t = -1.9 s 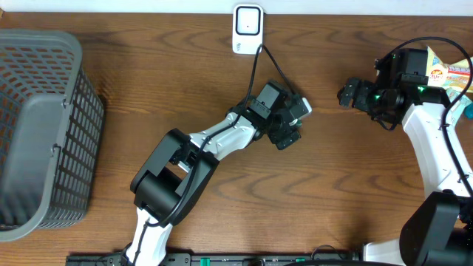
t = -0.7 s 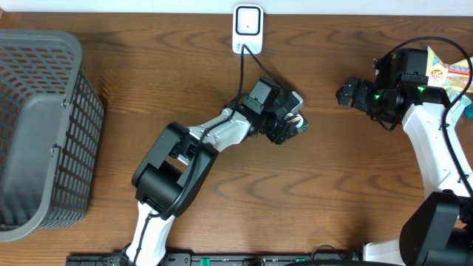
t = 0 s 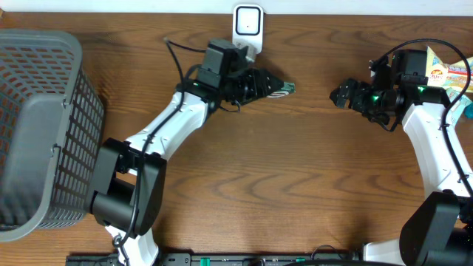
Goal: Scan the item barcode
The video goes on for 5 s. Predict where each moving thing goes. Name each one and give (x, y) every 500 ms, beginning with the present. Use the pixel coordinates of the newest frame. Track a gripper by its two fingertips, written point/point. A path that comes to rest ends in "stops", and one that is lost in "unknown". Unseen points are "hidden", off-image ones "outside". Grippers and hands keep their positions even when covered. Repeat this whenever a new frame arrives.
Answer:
small green box with round white label: (280, 89) (277, 91) (276, 89) hidden hidden hidden hidden hidden hidden (241, 132) (241, 132)
robot's left gripper: (267, 91)/(282, 84) (268, 95)/(279, 81) (265, 92)/(277, 81) (253, 102)/(270, 100) (249, 101)/(268, 104) (243, 116)/(262, 119) (242, 118)/(261, 120) (242, 120)/(261, 122) (230, 130)/(252, 133) (231, 127)/(254, 131) (222, 99)/(249, 101)
robot's right gripper: (331, 95)/(361, 108) (328, 94)/(356, 107) (328, 93)/(356, 106) (328, 91)/(356, 104) (328, 91)/(356, 103) (328, 90)/(356, 103) (326, 90)/(353, 103) (324, 89)/(351, 101) stops

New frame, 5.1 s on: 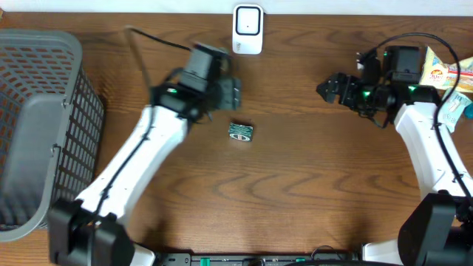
small green box with round white label: (241, 132) (241, 132) (241, 132) (241, 132) (241, 132) (239, 124) (241, 115) (258, 101) (268, 91) (278, 78) (281, 70)
robot's left gripper: (209, 91)/(237, 90) (161, 88)/(188, 81) (132, 99)/(167, 84) stops
robot's right gripper: (317, 87)/(344, 98) (256, 105)/(285, 93) (233, 133)/(255, 109) (236, 139)/(254, 116) (239, 140)/(252, 124) (241, 129)/(244, 125) (246, 115)/(248, 114) (267, 101)/(267, 101) (274, 93)/(274, 94) (286, 79)/(286, 80) (288, 70)/(287, 70)

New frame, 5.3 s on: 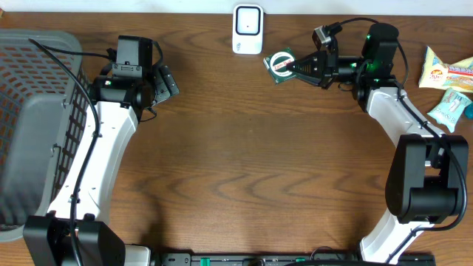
small green box with round white label: (282, 65) (269, 70) (262, 57) (263, 48) (265, 39) (266, 33) (264, 33) (264, 33) (263, 36) (262, 42) (262, 71)
robot's right gripper: (288, 68)/(287, 69) (277, 72)/(277, 72) (267, 61)/(267, 60) (272, 35)/(272, 33) (275, 35)/(275, 33) (275, 39)/(275, 37) (273, 39)/(273, 37) (273, 39)/(273, 37) (271, 39)/(272, 37) (266, 49)/(267, 49) (248, 88)/(248, 90)

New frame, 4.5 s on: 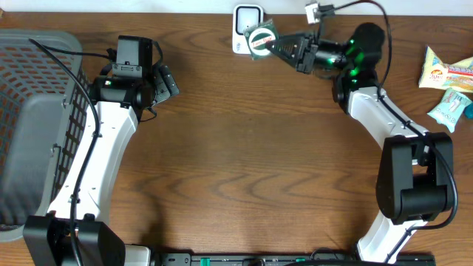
small green box with round white label: (262, 40) (262, 69) (262, 98) (265, 112) (272, 113) (282, 101) (282, 101) (283, 103) (284, 104) (285, 106) (286, 109)
robot's right gripper: (267, 47)/(267, 47) (249, 88)/(249, 89) (255, 104)/(255, 109) (267, 113)/(268, 119) (277, 104)/(279, 116) (293, 85)/(296, 99) (282, 73)/(303, 89) (273, 82)/(302, 84) (270, 89)/(295, 81) (273, 101)/(288, 95) (274, 99)/(303, 93)

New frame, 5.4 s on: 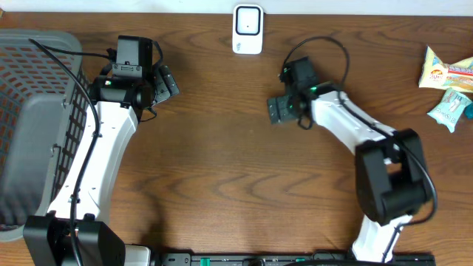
robot's right gripper: (272, 113)/(303, 107) (272, 113)/(299, 108) (273, 112)/(297, 107) (275, 100)/(288, 97) (271, 91)/(287, 88) (265, 98)/(292, 93) (269, 97)/(284, 94) (262, 71)/(277, 69) (254, 18)/(271, 16) outside outside

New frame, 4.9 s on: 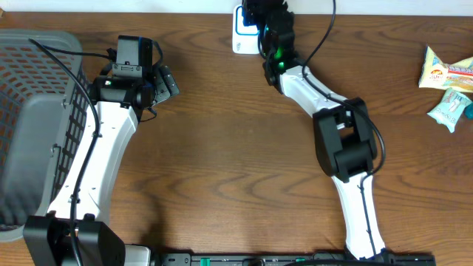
robot's right gripper: outside outside outside outside (393, 28)/(410, 34) (444, 60)/(462, 70) (446, 70)/outside (456, 45)/outside (427, 17)/outside (370, 72)/(415, 85) (362, 104)/(406, 118)

